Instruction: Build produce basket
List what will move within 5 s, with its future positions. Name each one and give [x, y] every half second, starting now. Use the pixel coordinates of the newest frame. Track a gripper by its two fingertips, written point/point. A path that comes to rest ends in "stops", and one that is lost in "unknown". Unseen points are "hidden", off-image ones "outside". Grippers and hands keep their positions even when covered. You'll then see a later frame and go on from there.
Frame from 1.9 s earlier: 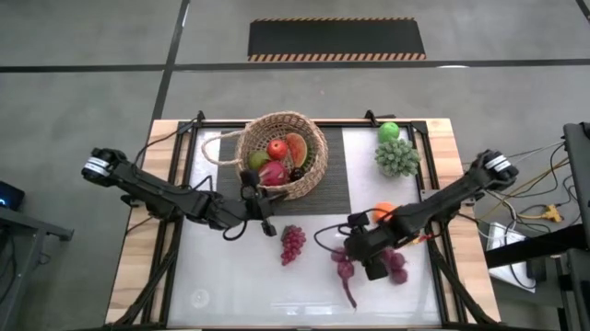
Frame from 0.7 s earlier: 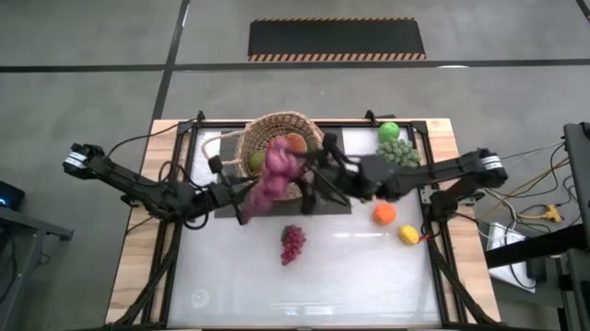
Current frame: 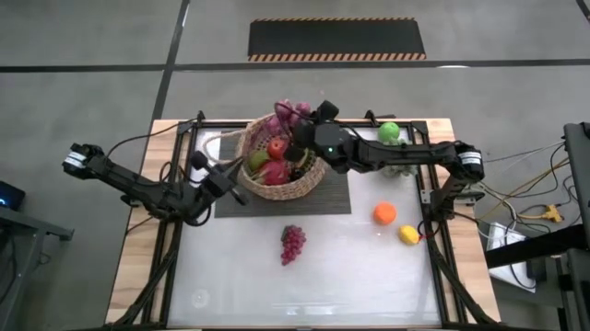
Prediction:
string of purple onions: [283, 122] [284, 128] [284, 134] [281, 139] [277, 143] stops
robot's left gripper: [244, 157]/[244, 158] [241, 156]/[242, 156] [241, 156]/[242, 156] [241, 156]/[242, 156] [241, 156]/[242, 156] [244, 158]/[245, 158] [271, 193]/[271, 193] [285, 201]/[285, 202] stops
robot's right gripper: [289, 120]/[296, 110] [287, 130]/[295, 118] [284, 133]/[293, 119] [286, 132]/[296, 119] [283, 134]/[292, 121] [291, 162]/[293, 154] [330, 189]/[330, 189] [339, 203]/[339, 202] [339, 205]/[339, 205] [346, 209]/[348, 200] [372, 211]/[382, 202]

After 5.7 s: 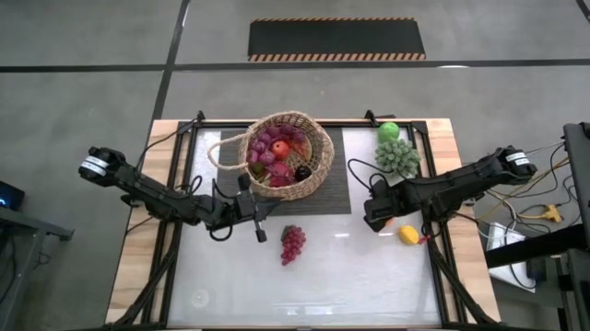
orange: [384, 213] [384, 213] [384, 213] [385, 213] [358, 213] [324, 228] [314, 221] [314, 221] [316, 219] [316, 215] [315, 213]
robot's left gripper: [285, 198]/[285, 199] [285, 199]/[286, 199] [285, 199]/[286, 199] [285, 199]/[286, 200] [285, 198]/[286, 199] [288, 206]/[289, 213] [307, 211]/[312, 234] [310, 211]/[315, 234] [306, 208]/[311, 231] [310, 205]/[315, 227] [310, 199]/[317, 224]
robot's right gripper: [375, 216]/[389, 203] [374, 217]/[390, 204] [375, 217]/[388, 206] [377, 217]/[389, 207] [353, 218]/[360, 207] [331, 234]/[324, 216] [320, 226]/[314, 210] [319, 226]/[314, 210] [323, 220]/[317, 204] stops

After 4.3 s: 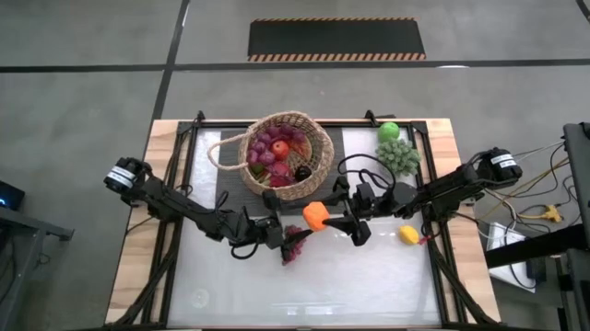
orange: [316, 216] [316, 214] [314, 211] [313, 207] [304, 188] [301, 171] [297, 153] [297, 151] [299, 151] [303, 159] [300, 161]
robot's left gripper: [309, 206]/[315, 229] [310, 202]/[316, 225] [311, 199]/[317, 224] [311, 201]/[316, 222] [296, 173]/[303, 193] [291, 143]/[297, 160] [288, 142]/[295, 157] [289, 144]/[296, 160] [291, 141]/[298, 158] [291, 140]/[299, 161] [294, 140]/[299, 166]
robot's right gripper: [322, 218]/[317, 202] [321, 216]/[317, 200] [318, 216]/[315, 200] [318, 218]/[314, 199] [335, 209]/[335, 187] [343, 210]/[343, 188] [339, 213]/[339, 192] [338, 214]/[339, 192] [339, 214]/[340, 193] [339, 214]/[340, 193] [340, 217]/[340, 197]

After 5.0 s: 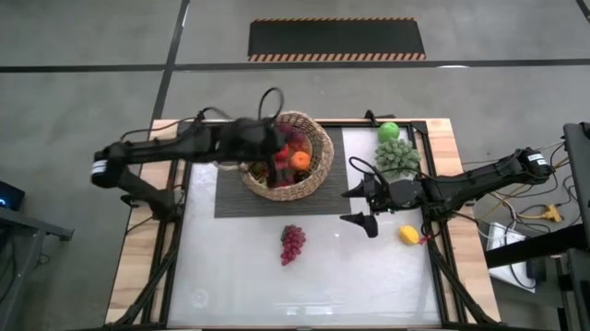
robot's left gripper: [294, 140]/[299, 166] [292, 170]/[294, 198] [291, 169]/[293, 197] [291, 169]/[293, 198] [281, 164]/[285, 192] [267, 162]/[270, 191] stops
robot's right gripper: [340, 217]/[340, 197] [345, 232]/[343, 216] [340, 238]/[342, 225] [314, 245]/[308, 224] [288, 247]/[282, 232] [289, 244]/[285, 234] [286, 244]/[283, 233] [287, 257]/[283, 247] [285, 253]/[283, 248] [284, 249]/[284, 249] [283, 243]/[283, 242]

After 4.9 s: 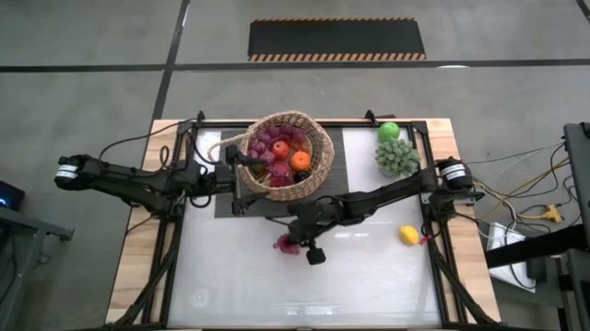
bunch of red grapes: [289, 242] [293, 205] [297, 169] [297, 157] stops
yellow lemon: [408, 234] [408, 234] [408, 234] [408, 234] [408, 234] [408, 234] [408, 234] [408, 234] [408, 237] [407, 240] [362, 221]
robot's right gripper: [285, 245]/[284, 244] [282, 190]/[282, 189] [294, 134]/[294, 133] [297, 132]/[303, 124] [301, 135]/[308, 124] [343, 174]/[350, 165] [369, 219]/[380, 205] [407, 242]/[415, 225] [403, 245]/[410, 230] [405, 241]/[408, 234] [346, 261]/[346, 254]

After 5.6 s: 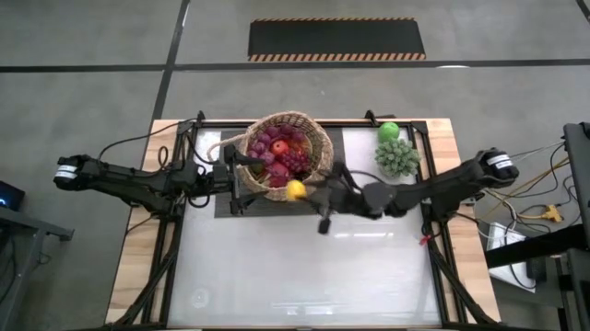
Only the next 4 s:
yellow lemon: [296, 190] [286, 173] [276, 155] stops
robot's right gripper: [298, 195]/[300, 185] [288, 144]/[294, 137] [280, 140]/[291, 126] [302, 114]/[315, 98] [358, 84]/[375, 77] [377, 114]/[395, 107] [377, 126]/[394, 120] [378, 134]/[395, 128] [378, 138]/[392, 132]

